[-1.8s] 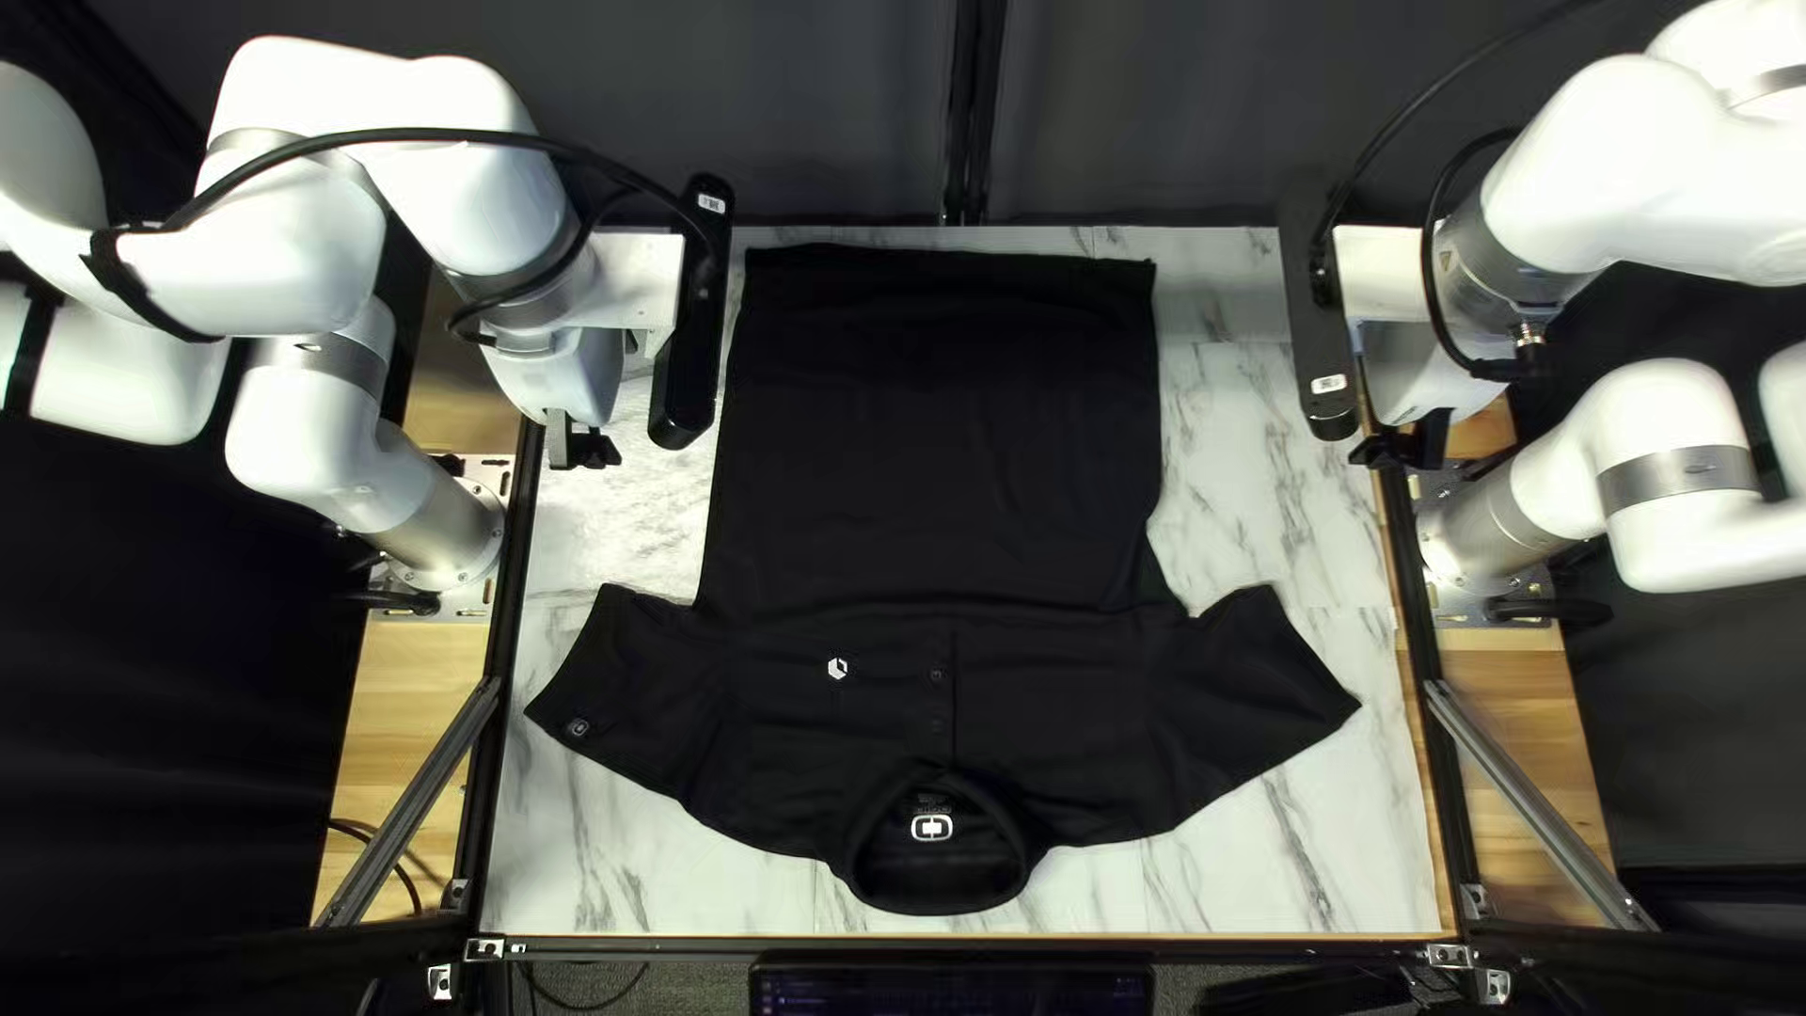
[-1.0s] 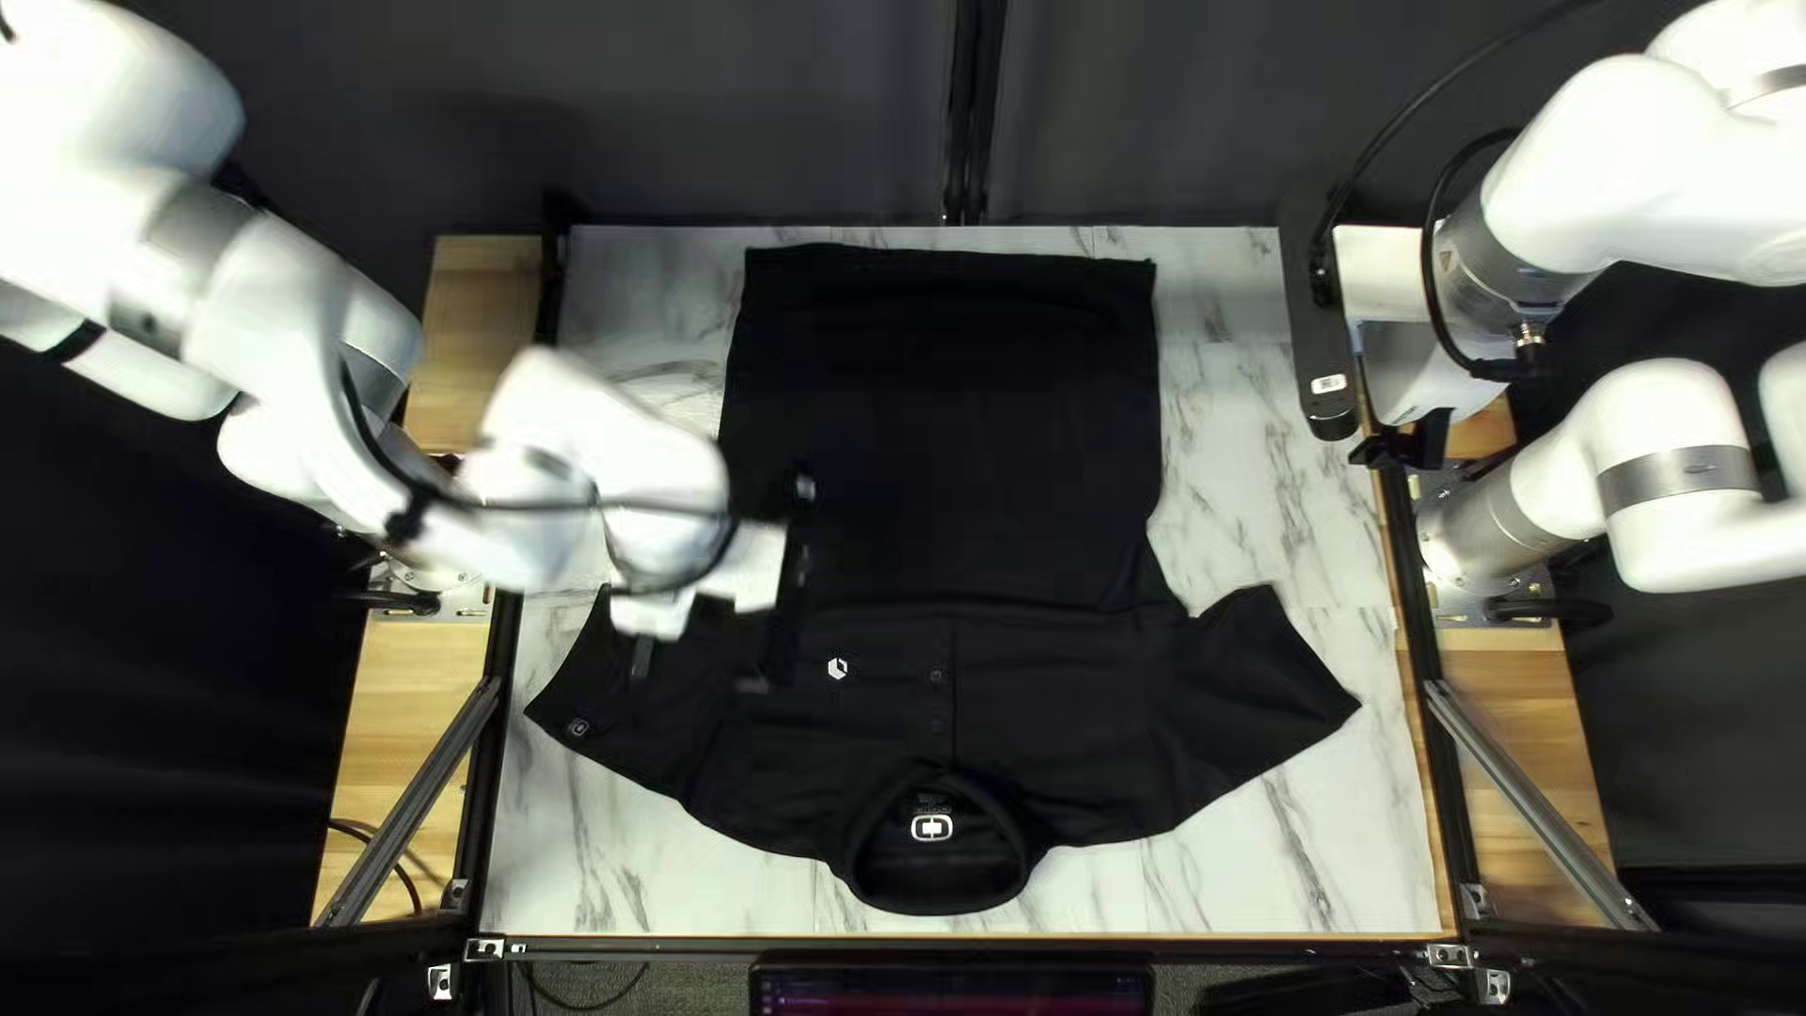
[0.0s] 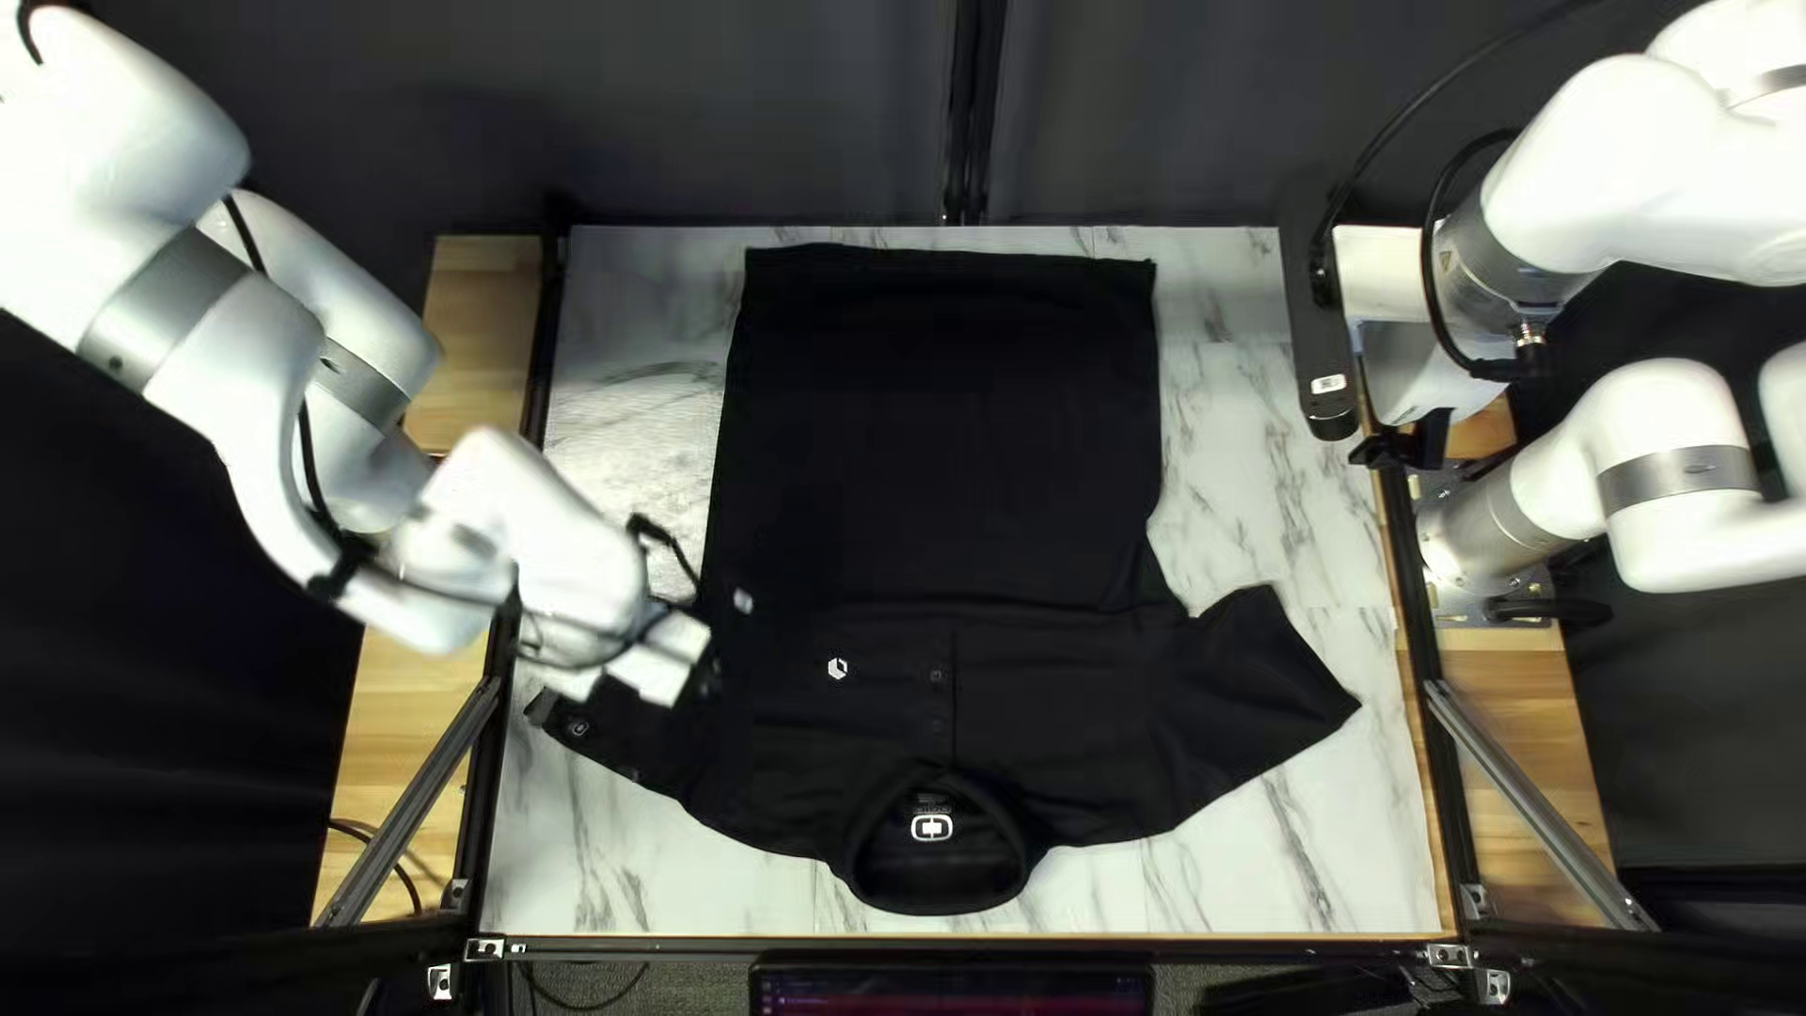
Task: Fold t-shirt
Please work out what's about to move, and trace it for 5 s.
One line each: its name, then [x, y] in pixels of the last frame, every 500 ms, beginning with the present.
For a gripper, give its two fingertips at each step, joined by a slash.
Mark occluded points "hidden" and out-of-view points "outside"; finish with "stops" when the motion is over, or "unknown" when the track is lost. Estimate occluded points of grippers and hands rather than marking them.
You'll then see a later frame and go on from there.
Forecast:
left gripper: [564, 711]/[598, 655] [618, 726]/[620, 666] [648, 738]/[627, 681] [649, 736]/[620, 684] [643, 721]/[614, 667] [630, 706]/[605, 653] [622, 695]/[600, 645] [617, 684]/[602, 653] [613, 674]/[604, 659] [658, 667]/[650, 657] [726, 661]/[718, 651]

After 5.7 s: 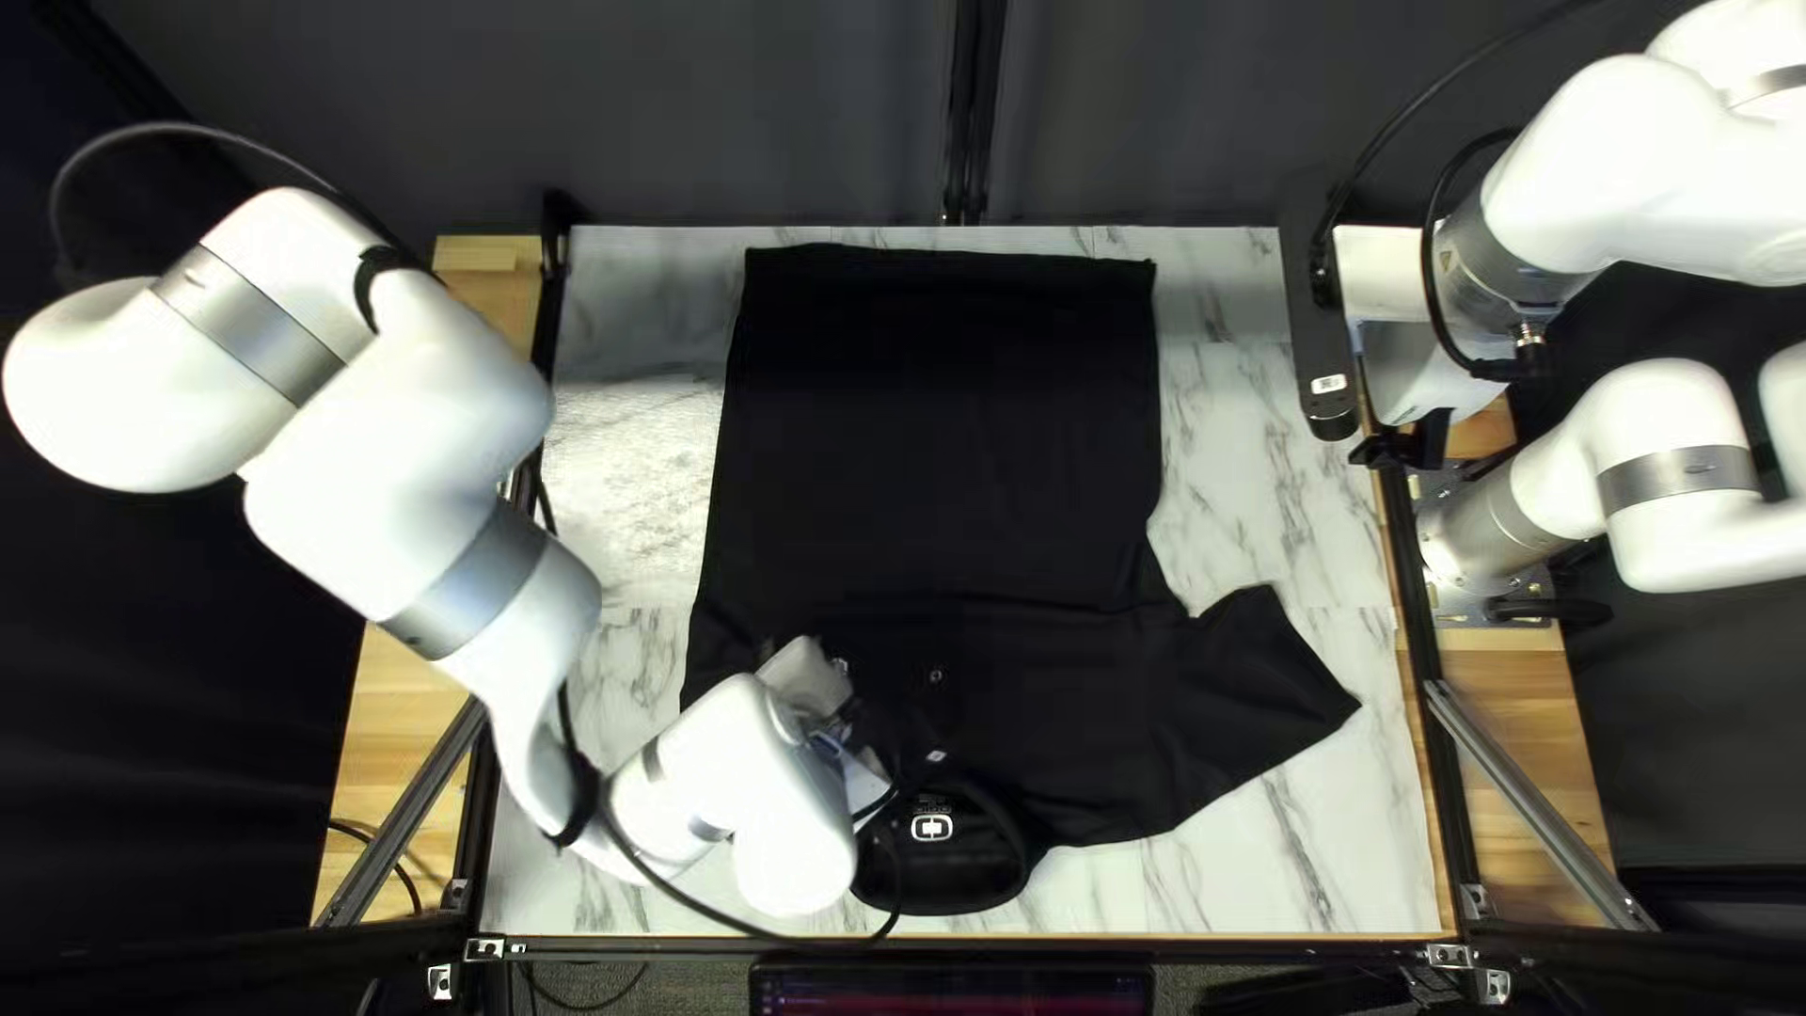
left gripper: [818, 652]/[810, 643] [825, 657]/[808, 642] [832, 669]/[799, 645] [840, 676]/[795, 638] [819, 665]/[778, 620] [781, 675]/[736, 629] [773, 720]/[731, 672] [769, 727]/[727, 680] [755, 720]/[715, 675] stops

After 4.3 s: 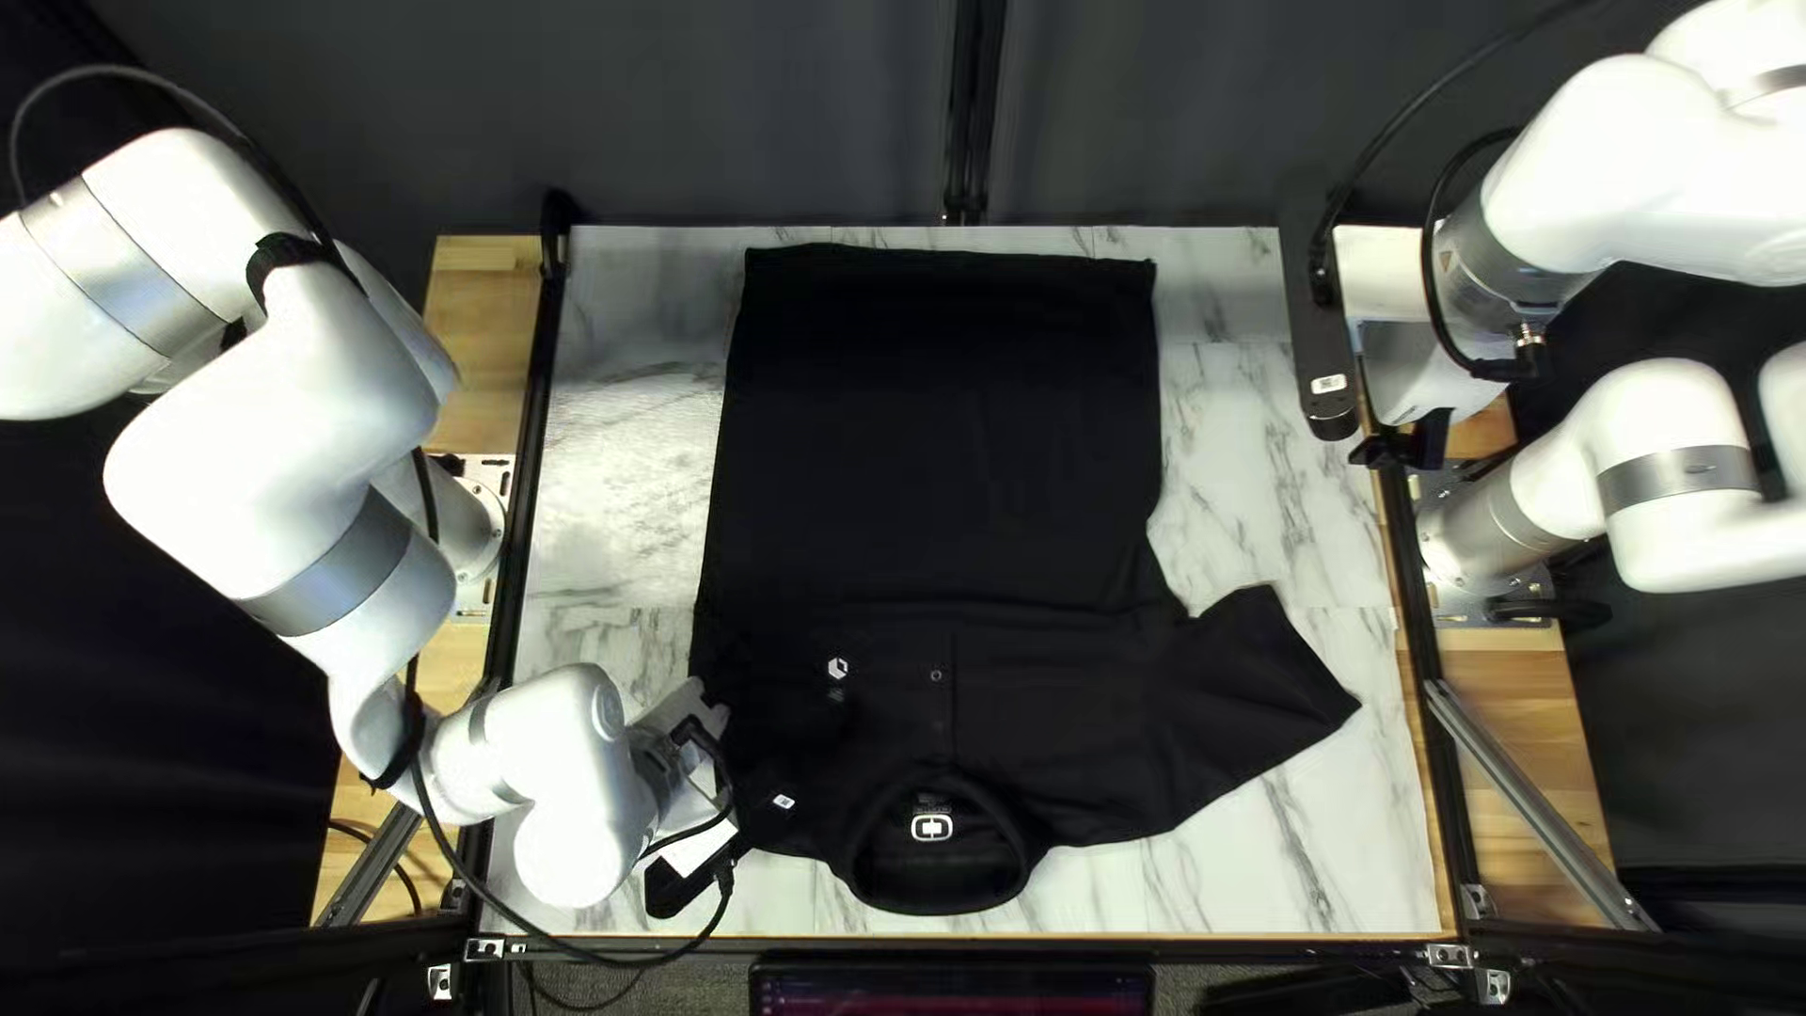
left gripper: [753, 720]/[714, 675] [751, 725]/[711, 680] [739, 711]/[720, 689] [735, 697]/[721, 682] [738, 679]/[730, 670] [774, 641]/[766, 633] [826, 586]/[817, 578] [823, 592]/[815, 584] [834, 578]/[826, 569] [845, 563]/[836, 554] [863, 557]/[844, 537]

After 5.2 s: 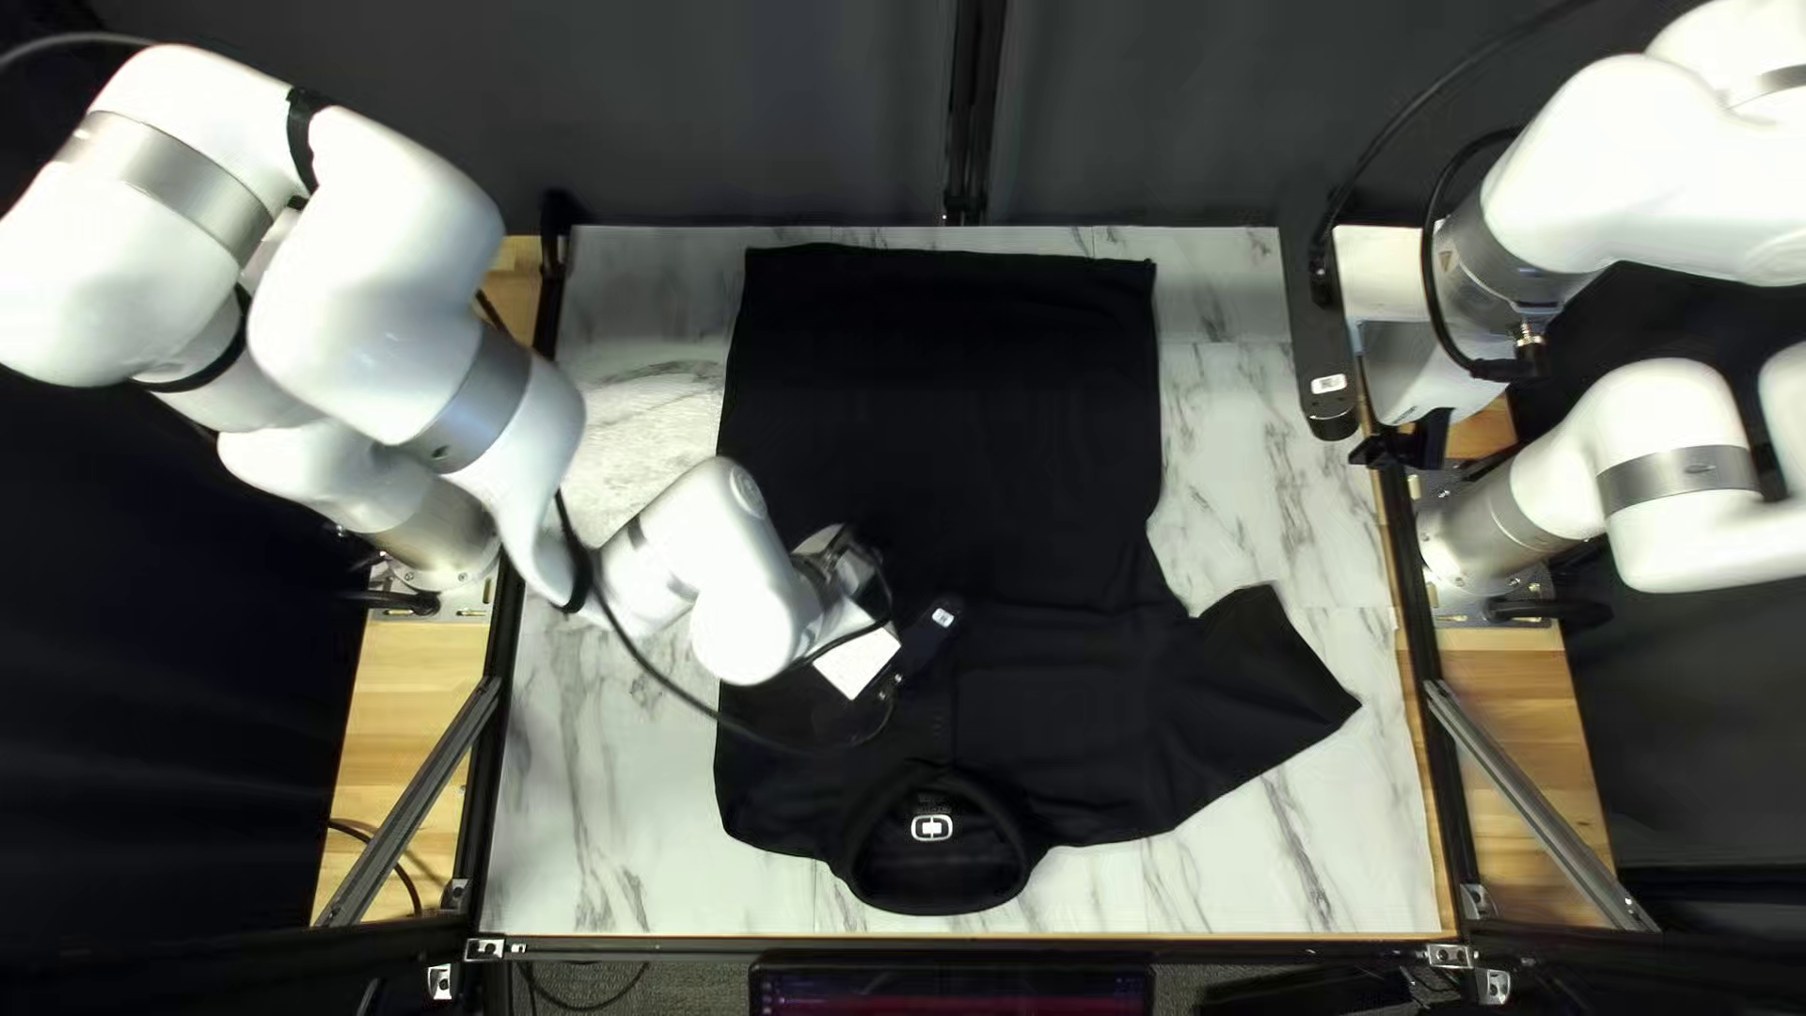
left gripper: [875, 559]/[847, 528] [860, 503]/[826, 463] [847, 518]/[809, 476] [811, 476]/[773, 429] [768, 404]/[731, 350] [671, 442]/[664, 384] [541, 489]/[571, 423] [509, 491]/[542, 423] stops

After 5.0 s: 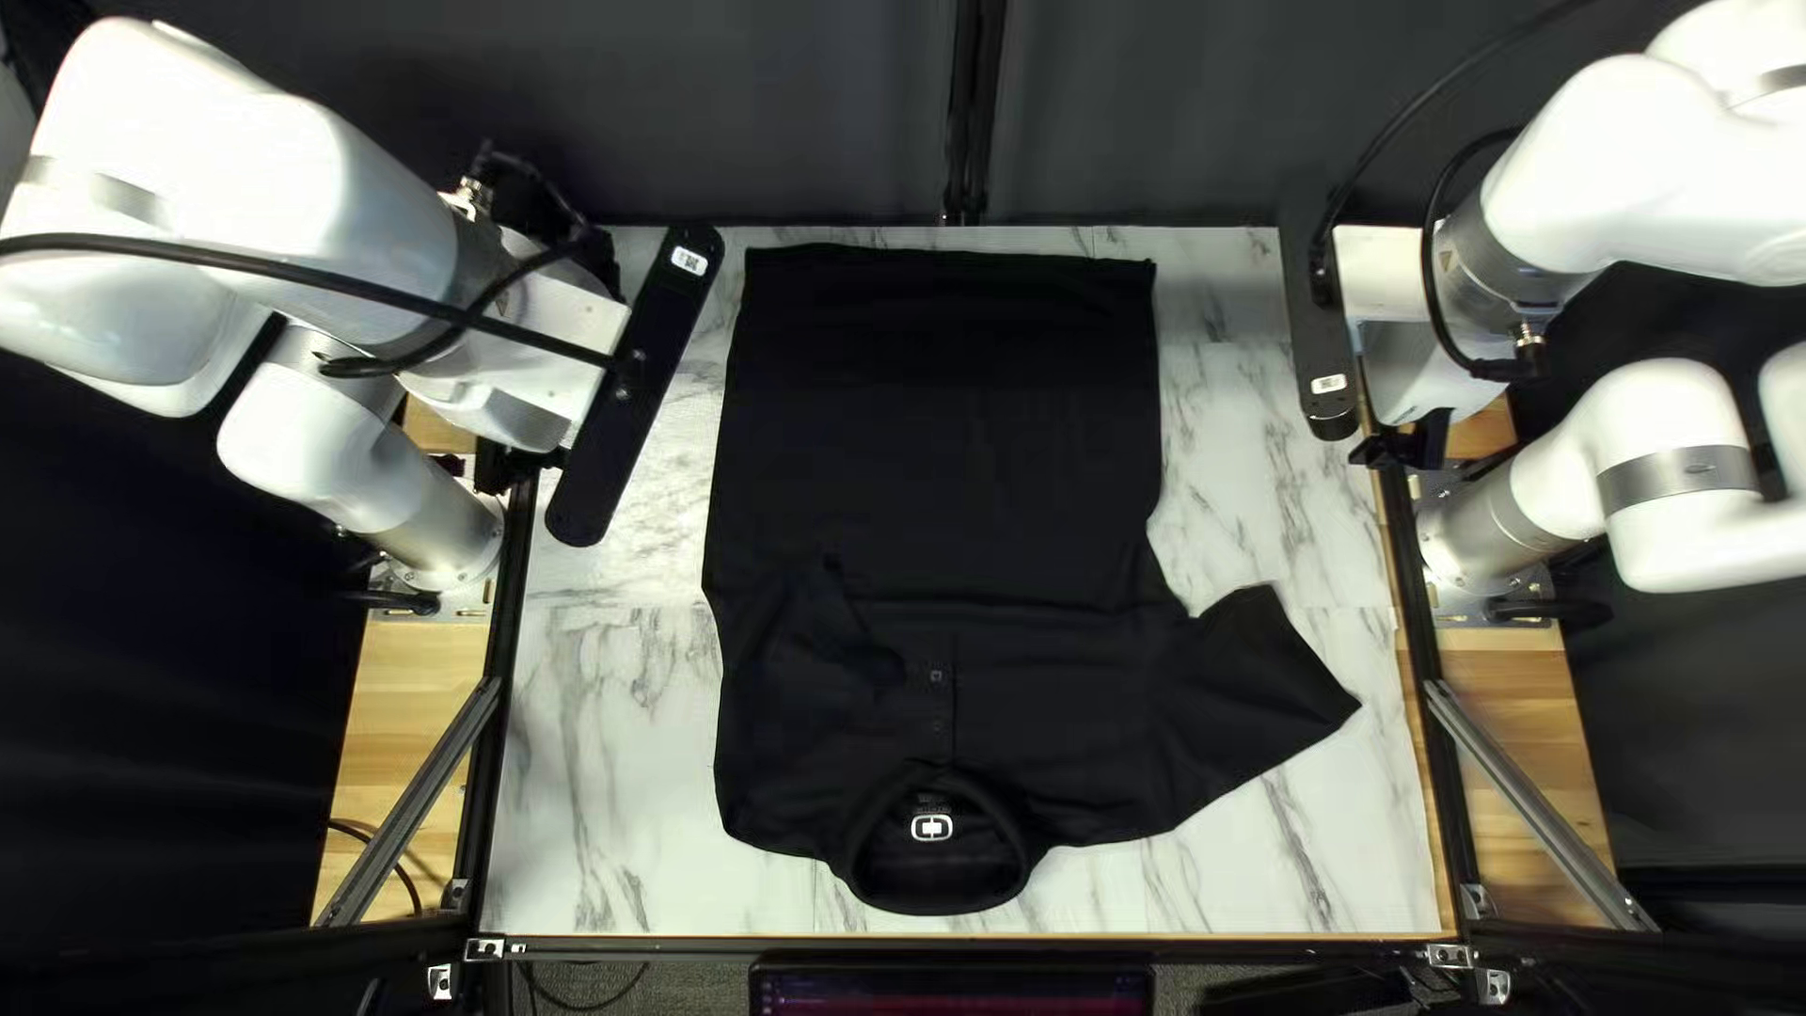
right gripper: [1354, 460]/[1403, 468] [1311, 498]/[1359, 506] [1273, 550]/[1312, 564] [1256, 600]/[1296, 608] [1264, 638]/[1306, 644] [1256, 649]/[1298, 655] [1264, 647]/[1301, 652] [1238, 637]/[1264, 641] [1211, 627]/[1228, 630] [1198, 629]/[1212, 633] [1252, 661]/[1266, 667]

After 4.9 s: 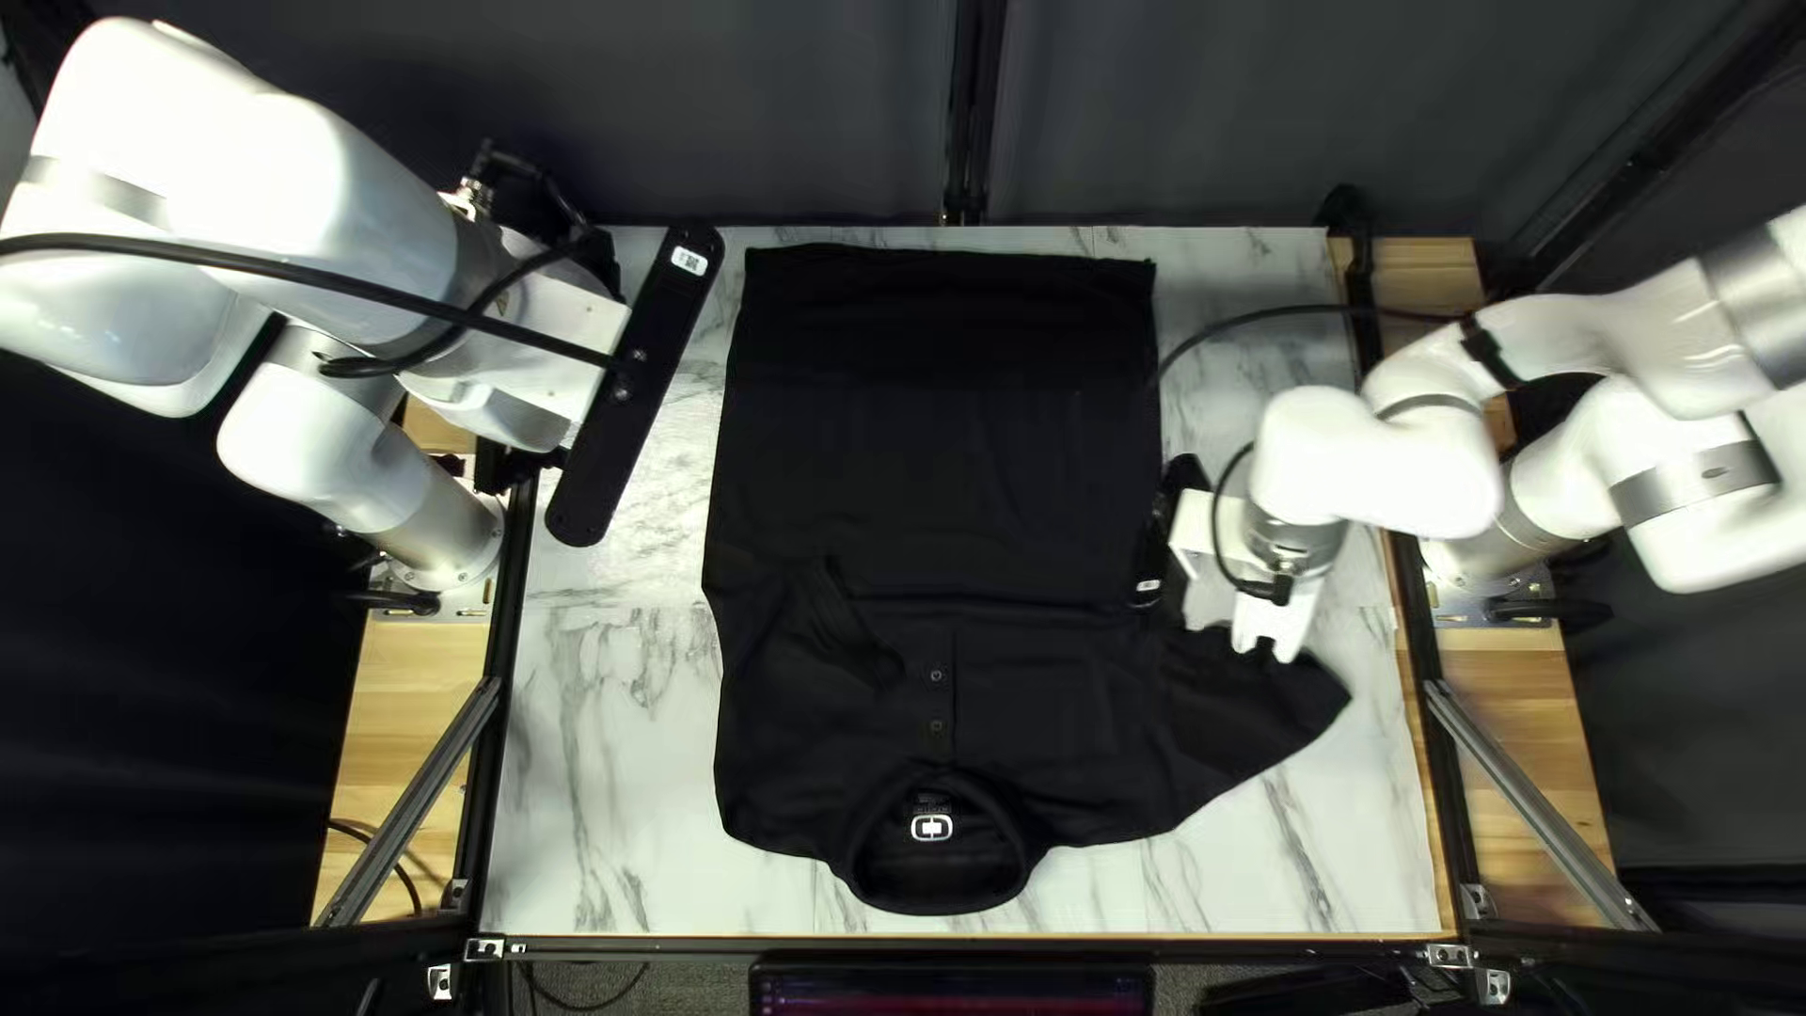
right gripper: [1247, 660]/[1261, 666] [1267, 663]/[1280, 669] [1287, 666]/[1298, 672] [1241, 639]/[1252, 647] [1187, 645]/[1198, 653] [1172, 651]/[1183, 659] [1152, 648]/[1163, 656] [1120, 645]/[1132, 655] [1087, 643]/[1100, 656] [1054, 641]/[1068, 658] [1141, 663]/[1160, 683]

